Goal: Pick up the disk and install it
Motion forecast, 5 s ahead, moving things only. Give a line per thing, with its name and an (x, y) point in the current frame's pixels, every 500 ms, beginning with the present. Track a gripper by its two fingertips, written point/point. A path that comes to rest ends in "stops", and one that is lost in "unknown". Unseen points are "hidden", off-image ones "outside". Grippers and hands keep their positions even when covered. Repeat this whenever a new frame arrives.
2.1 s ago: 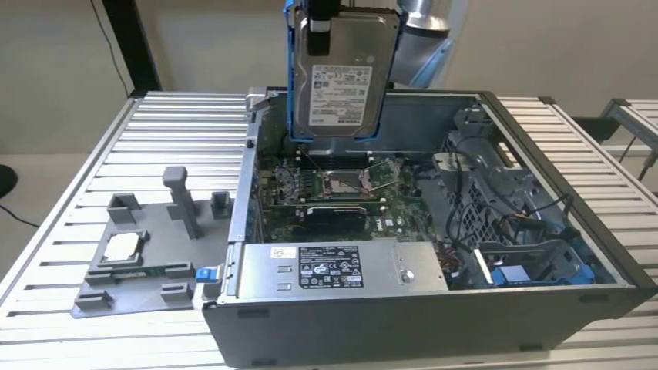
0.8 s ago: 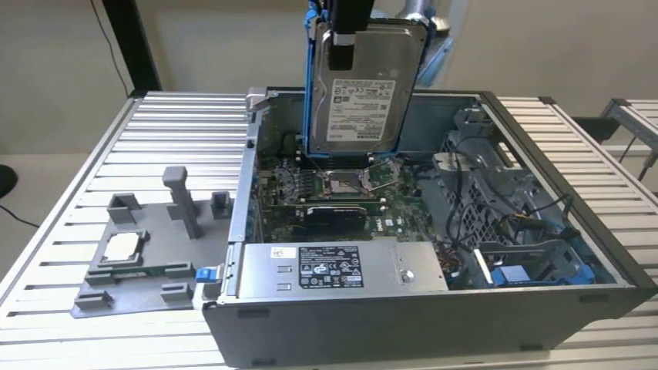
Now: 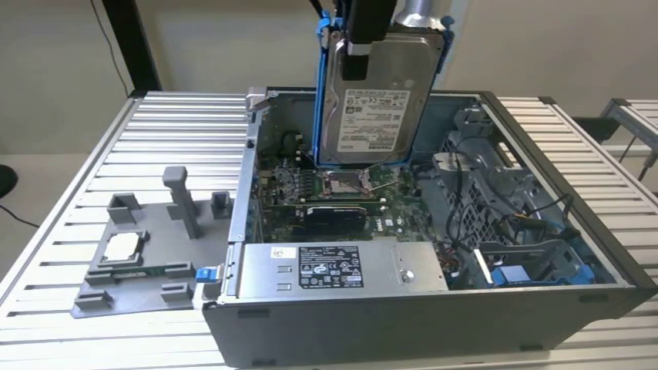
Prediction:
hard disk in blue caddy: (378, 97) (390, 102) (402, 108) (414, 114) (426, 119) (439, 123) (445, 124) (448, 124) (450, 124) (464, 128) (478, 132)
gripper: (355, 69)/(355, 69) (364, 76)/(364, 76) (376, 82)/(376, 82) (390, 88)/(390, 88) (403, 93)/(403, 93) (415, 97)/(415, 97) (424, 98)/(424, 98) (424, 98)/(424, 98) (426, 98)/(426, 98) (441, 99)/(441, 99) (459, 102)/(459, 102)

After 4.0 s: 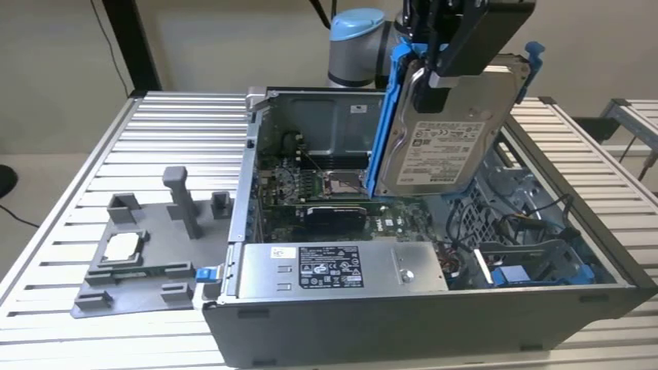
hard disk in blue caddy: (450, 124) (464, 128) (478, 132) (492, 136) (505, 139) (517, 143) (528, 147) (538, 151) (549, 155) (558, 157) (567, 158)
gripper: (426, 98)/(426, 98) (441, 99)/(441, 99) (459, 102)/(459, 102) (475, 106)/(475, 106) (489, 110)/(489, 110) (503, 114)/(503, 114) (518, 119)/(518, 119) (532, 125)/(532, 125) (542, 128)/(542, 128) (553, 131)/(553, 131) (565, 132)/(565, 132)

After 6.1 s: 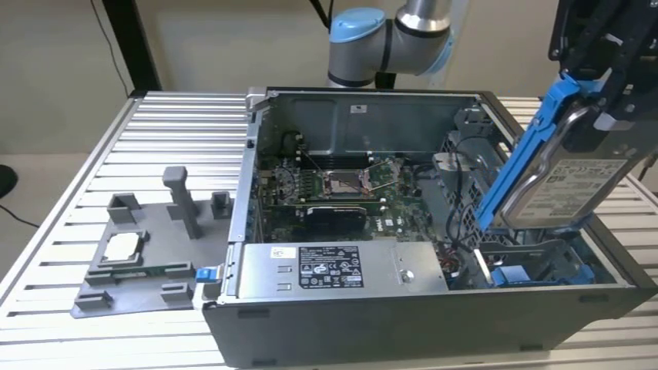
hard disk in blue caddy: (573, 159) (573, 160) (574, 161) (574, 161) (574, 161) (573, 163) (572, 165) (572, 168) (572, 170) (575, 173) (580, 175)
gripper: (568, 133)/(568, 133) (569, 134)/(569, 134) (570, 135)/(570, 135) (568, 135)/(568, 135) (568, 136)/(568, 136) (568, 137)/(568, 137) (566, 139)/(566, 139) (566, 142)/(566, 142) (567, 146)/(567, 146) (570, 149)/(570, 149) (575, 150)/(575, 150)

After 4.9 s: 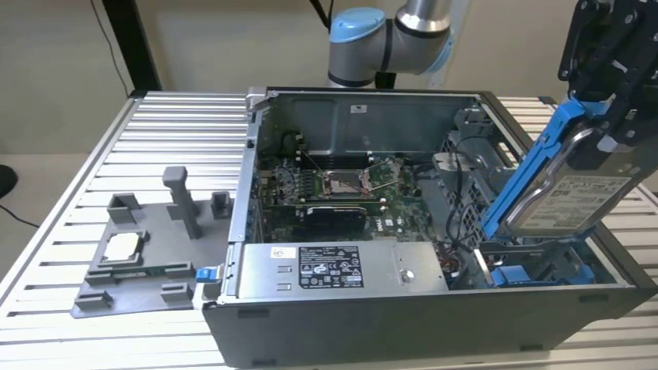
hard disk in blue caddy: (579, 175) (584, 176) (587, 177) (587, 177) (587, 178) (587, 178) (585, 181) (581, 187) (577, 192) (573, 197) (569, 202)
gripper: (574, 150)/(574, 150) (579, 151)/(579, 151) (583, 152)/(583, 152) (583, 151)/(583, 151) (583, 152)/(583, 152) (583, 152)/(583, 152) (582, 155)/(582, 155) (578, 161)/(578, 161) (574, 167)/(574, 167) (571, 174)/(571, 174) (566, 178)/(566, 178)

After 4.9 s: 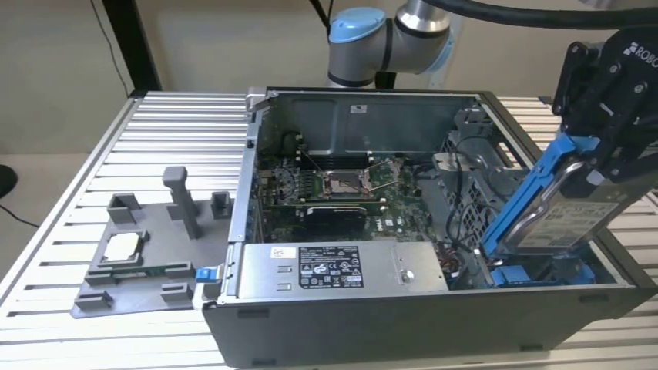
hard disk in blue caddy: (570, 201) (567, 205) (565, 208) (563, 212) (560, 215) (558, 218) (557, 221) (537, 247) (517, 273) stops
gripper: (567, 178)/(567, 178) (564, 180)/(564, 180) (565, 183)/(565, 183) (563, 188)/(563, 188) (559, 195)/(559, 195) (554, 201)/(554, 201) (553, 202)/(553, 202) (553, 202)/(553, 202) (538, 162)/(587, 230) stops

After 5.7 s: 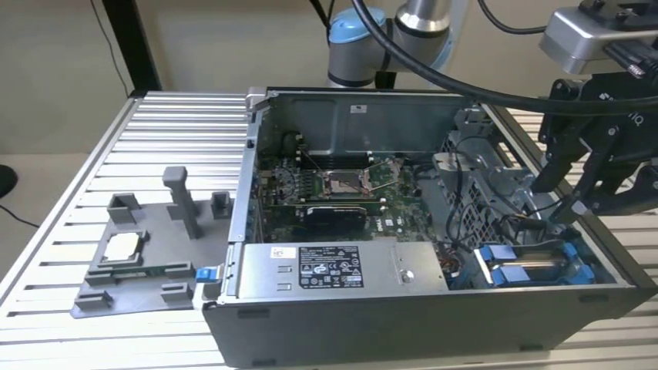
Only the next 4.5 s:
gripper: (538, 162)/(587, 230) (536, 166)/(584, 234) (532, 172)/(578, 240) (529, 177)/(574, 244) (526, 181)/(570, 248) (524, 185)/(566, 252) (527, 188)/(566, 254) (530, 191)/(565, 257) (527, 191)/(559, 256) (524, 184)/(552, 249)

